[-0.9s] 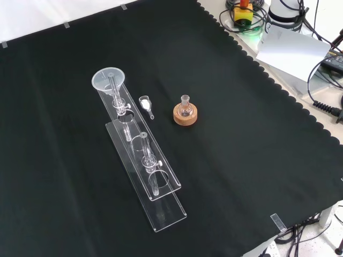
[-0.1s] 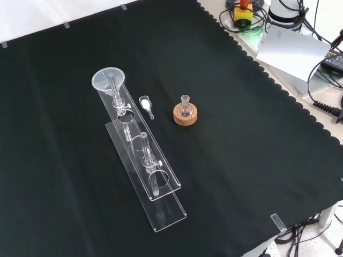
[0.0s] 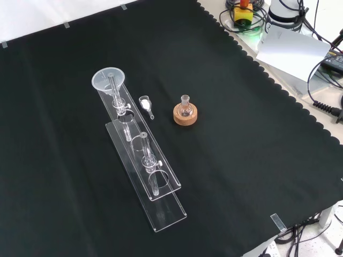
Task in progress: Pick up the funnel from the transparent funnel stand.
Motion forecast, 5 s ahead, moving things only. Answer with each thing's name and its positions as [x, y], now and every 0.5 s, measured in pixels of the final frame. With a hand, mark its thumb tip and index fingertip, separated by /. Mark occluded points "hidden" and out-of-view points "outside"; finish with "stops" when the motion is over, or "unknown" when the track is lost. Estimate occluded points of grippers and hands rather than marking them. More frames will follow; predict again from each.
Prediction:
white robot hand: outside outside outside [126, 27]/[87, 23] [128, 40]/[87, 36] [134, 58]/[85, 54] [140, 71]/[88, 70] [144, 77]/[90, 81] [144, 79]/[90, 85] [143, 81]/[88, 87] [141, 83]/[86, 89]

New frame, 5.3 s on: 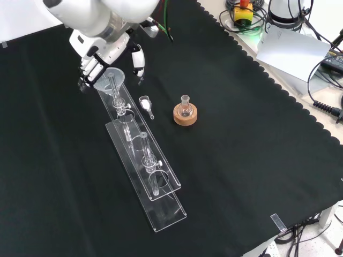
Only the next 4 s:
translucent plastic funnel: [109, 84] [109, 84] [109, 84] [109, 84] [109, 84] [112, 77] [114, 67] [115, 49] [123, 33]
white robot hand: [139, 84]/[84, 90] [137, 81]/[82, 87] [136, 82]/[83, 89] [136, 83]/[84, 90] [136, 84]/[85, 92] [136, 79]/[88, 87] [135, 72]/[90, 77] [135, 55]/[89, 58] [143, 39]/[96, 41]

